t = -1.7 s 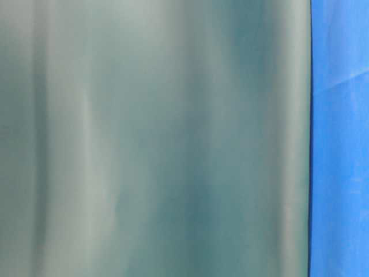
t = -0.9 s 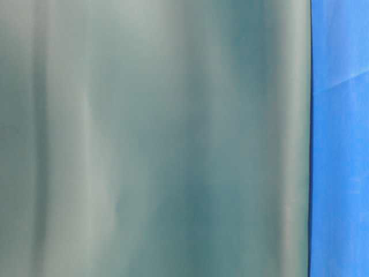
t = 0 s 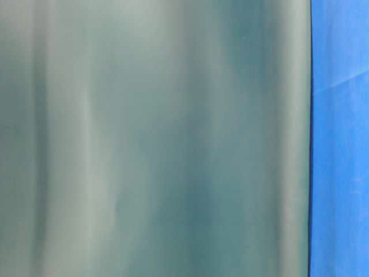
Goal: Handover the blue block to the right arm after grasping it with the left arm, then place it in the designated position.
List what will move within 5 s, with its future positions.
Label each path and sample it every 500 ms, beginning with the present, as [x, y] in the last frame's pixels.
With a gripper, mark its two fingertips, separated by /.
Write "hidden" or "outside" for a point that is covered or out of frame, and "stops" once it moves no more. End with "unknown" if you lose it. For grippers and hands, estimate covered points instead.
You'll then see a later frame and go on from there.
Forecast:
left gripper: outside outside [142, 118]/[155, 121] [198, 91]/[203, 98] [277, 115]/[275, 117] [295, 128]/[291, 129] [296, 129]/[292, 130] [296, 129]/[292, 130] outside outside outside

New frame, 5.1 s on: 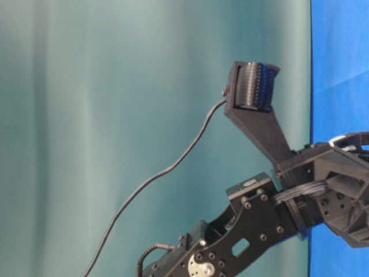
blue block: hidden hidden hidden hidden hidden [207, 183] [207, 183] [190, 191] [164, 203] [137, 215] [128, 228]
left gripper: outside outside outside outside outside [237, 177]/[230, 173] [237, 177]/[230, 173] [215, 183]/[212, 177] [181, 191]/[185, 184] [147, 200]/[157, 191] [134, 211]/[146, 201]

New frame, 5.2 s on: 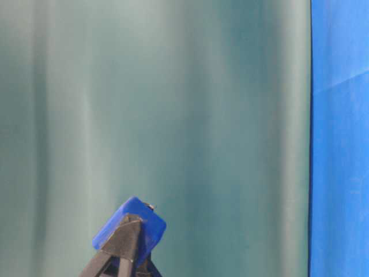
right gripper: outside outside outside outside outside outside outside outside [164, 226]/[92, 243] [167, 230]/[97, 246] [169, 235]/[101, 248]

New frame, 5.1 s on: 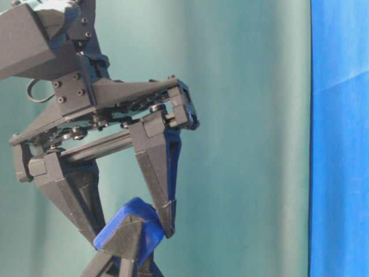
blue block: [130, 234] [137, 234] [135, 210] [111, 101] [113, 93] [115, 85] [117, 78] [118, 76] [119, 74] [120, 73] [127, 70]
left gripper: [135, 217]/[146, 205] [130, 220]/[146, 205] [127, 221]/[146, 205] stops
right gripper: [170, 235]/[101, 249] [176, 233]/[108, 245] [175, 207]/[109, 224] [152, 102]/[90, 124] [145, 92]/[93, 106] [138, 83]/[97, 87] [132, 75]/[100, 72] [132, 73]/[102, 70] [132, 71]/[105, 69] [131, 70]/[106, 68] [139, 67]/[113, 65]

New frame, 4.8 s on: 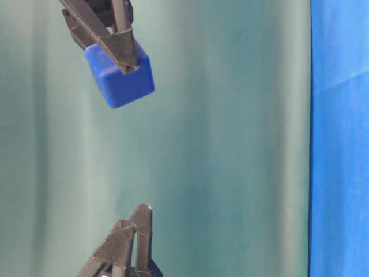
blue block: [120, 73] [138, 66] [176, 42] [190, 38] [263, 70] hidden hidden hidden hidden hidden hidden
right gripper: [131, 70]/[106, 68] [151, 61]/[123, 60] [192, 35]/[159, 41] [207, 29]/[172, 38] [288, 64]/[246, 70] outside outside outside outside outside [235, 115]/[225, 117]

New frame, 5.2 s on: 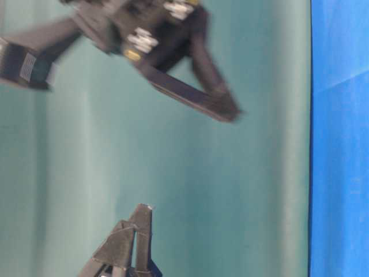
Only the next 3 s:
right gripper: [235, 115]/[225, 117] [166, 73]/[165, 80] [154, 67]/[158, 79] [142, 60]/[153, 77] [158, 65]/[167, 83] stops

